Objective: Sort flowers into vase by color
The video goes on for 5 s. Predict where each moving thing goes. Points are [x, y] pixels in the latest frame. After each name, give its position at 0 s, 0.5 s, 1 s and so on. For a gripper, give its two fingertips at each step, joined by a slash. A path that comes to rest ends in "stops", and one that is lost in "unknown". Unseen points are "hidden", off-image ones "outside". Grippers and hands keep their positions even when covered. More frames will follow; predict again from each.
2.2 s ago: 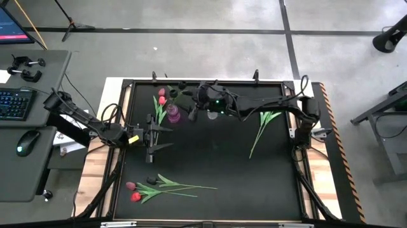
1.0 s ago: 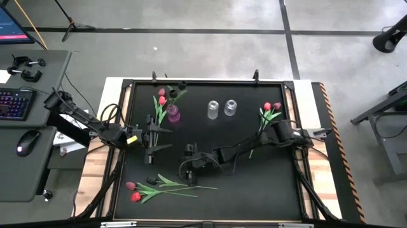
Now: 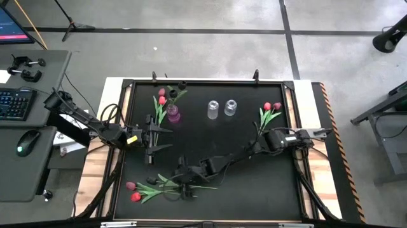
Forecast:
black tulip with green stem: [174, 183] [174, 183] [174, 182] [180, 174] [192, 159] [195, 144] [188, 118] [176, 96] [170, 92] [169, 89] [167, 87]
left gripper: [173, 131]/[173, 145] [173, 131]/[173, 144] [173, 130]/[173, 143] [172, 130]/[172, 144] [168, 133]/[168, 147] [163, 136]/[163, 150] [163, 136]/[162, 150] [162, 137]/[161, 152] [160, 140]/[159, 154] [158, 141]/[157, 156] [157, 142]/[155, 157]
right gripper: [180, 189]/[177, 179] [178, 186]/[177, 183] [177, 184]/[177, 182] [182, 175]/[182, 173] [194, 161]/[195, 159] [198, 148]/[199, 146] [187, 124]/[187, 122] [174, 103]/[174, 101] [166, 96]/[167, 94] [165, 93]/[166, 92] [164, 91]/[164, 89]

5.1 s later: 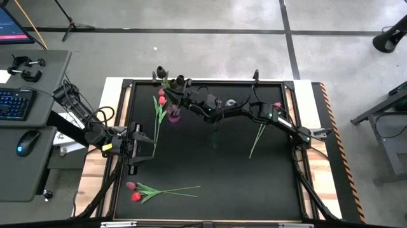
black tulip with green stem: [167, 86] [169, 91] [173, 95] stops
right gripper: [163, 91]/[164, 89] [161, 95]/[162, 93] [159, 99]/[163, 94] [158, 106]/[167, 94] [159, 111]/[169, 99] [165, 112]/[173, 100] [180, 121]/[186, 109] [199, 136]/[205, 122] [228, 139]/[232, 124] [250, 132]/[255, 119] [256, 127]/[262, 117]

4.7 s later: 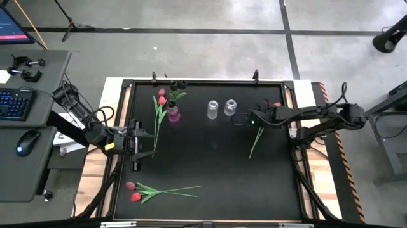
red tulip with green stem: [261, 125] [261, 125] [261, 125] [261, 125] [261, 126] [260, 126] [260, 126] [260, 126] [258, 125] [256, 120] [244, 107]
right gripper: [256, 128]/[261, 116] [256, 127]/[262, 117] [256, 126]/[263, 118] [257, 126]/[263, 119] [257, 125]/[263, 120] [258, 125]/[263, 120] [259, 124]/[261, 122] [259, 124]/[261, 122] [258, 124]/[260, 122] [255, 118]/[257, 117] [244, 109]/[246, 107]

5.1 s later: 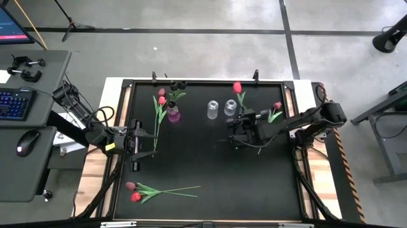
red tulip with green stem: [242, 104] [225, 97] [217, 85] [213, 80] [210, 80] [207, 85] [209, 88] stops
right gripper: [241, 107]/[243, 105] [222, 98]/[224, 96] [213, 86]/[214, 84] [210, 81]/[211, 79] [207, 81]/[208, 79] [203, 85]/[209, 83] [212, 99]/[219, 86] [217, 135]/[220, 121] [194, 169]/[194, 156] [175, 184]/[172, 172] [173, 195]/[170, 184]

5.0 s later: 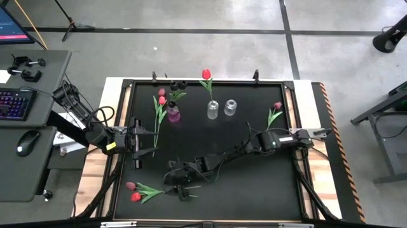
red tulip with green stem: [158, 193] [158, 193] [159, 192] [160, 191] [160, 190] [171, 170] [172, 171] [201, 147] [216, 132] [187, 146] [182, 148]
dusty pink tulip with green stem: [155, 190] [155, 190] [155, 190] [155, 189] [155, 188] [168, 169] stops
left gripper: [159, 134]/[160, 148] [159, 134]/[160, 148] [159, 134]/[160, 148] [159, 134]/[160, 148] [159, 134]/[160, 148] [160, 134]/[160, 148] [160, 134]/[160, 148] [160, 133]/[160, 147] [171, 136]/[171, 150] [187, 142]/[186, 154] [185, 144]/[184, 158]
right gripper: [173, 195]/[170, 184] [171, 195]/[169, 186] [171, 194]/[170, 187] [172, 191]/[171, 188] [171, 189]/[170, 187] [174, 171]/[174, 169] [174, 172]/[174, 170] [207, 152]/[207, 150] [222, 139]/[222, 137] [195, 148]/[195, 147] [191, 150]/[191, 148]

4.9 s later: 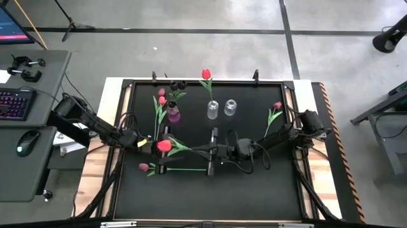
red tulip with green stem: [182, 148] [181, 148] [181, 148] [180, 149] [184, 147] [188, 144] [191, 143] [192, 144] [196, 143] [206, 122] [219, 102]
left gripper: [185, 144]/[184, 158] [186, 144]/[184, 158] [189, 144]/[188, 157] [191, 148]/[190, 151] [192, 146]/[192, 147] [193, 142]/[193, 144] [194, 142]/[194, 144] [196, 143]/[196, 145] [193, 138]/[193, 144] [179, 133]/[180, 141] [175, 132]/[176, 141]
right gripper: [191, 149]/[191, 148] [190, 150]/[190, 148] [190, 150]/[190, 148] [189, 150]/[189, 148] [191, 151]/[193, 145] [192, 153]/[197, 140] [193, 151]/[198, 140] [194, 147]/[197, 142] [200, 144]/[201, 141] [208, 126]/[209, 125] [215, 101]/[217, 99]

